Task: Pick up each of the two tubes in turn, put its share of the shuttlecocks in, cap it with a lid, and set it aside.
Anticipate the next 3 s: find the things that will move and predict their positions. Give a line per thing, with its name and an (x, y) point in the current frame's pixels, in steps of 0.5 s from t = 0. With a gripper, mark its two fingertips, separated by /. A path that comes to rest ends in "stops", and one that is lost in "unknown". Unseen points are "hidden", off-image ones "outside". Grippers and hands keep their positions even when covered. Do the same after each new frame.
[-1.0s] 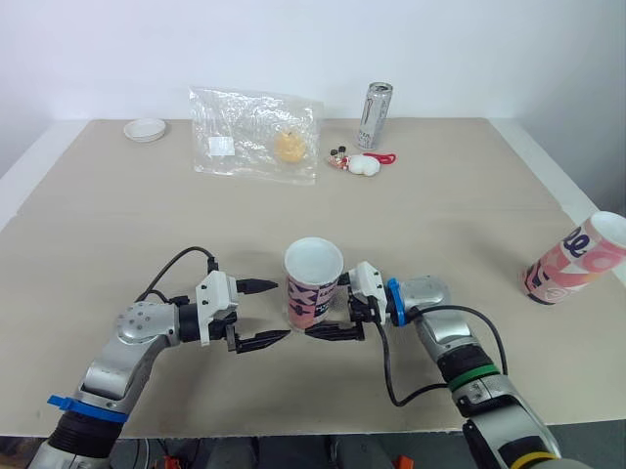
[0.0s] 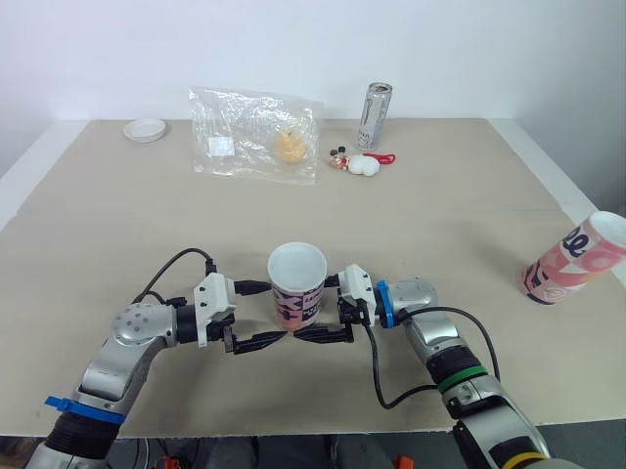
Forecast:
pink and navy shuttlecock tube with white lid: (297, 286) (330, 266) (362, 246) (460, 238) (500, 248) (510, 253) (513, 255)
left gripper: (275, 285)/(288, 332) (276, 282)/(289, 329) (277, 279)/(290, 325) (287, 277)/(301, 323) (296, 277)/(310, 324) stops
right gripper: (292, 334)/(299, 284) (315, 312)/(327, 272) (337, 289)/(355, 260) (418, 267)/(447, 255) (454, 271)/(489, 264) (457, 274)/(499, 272) (457, 289)/(500, 289)

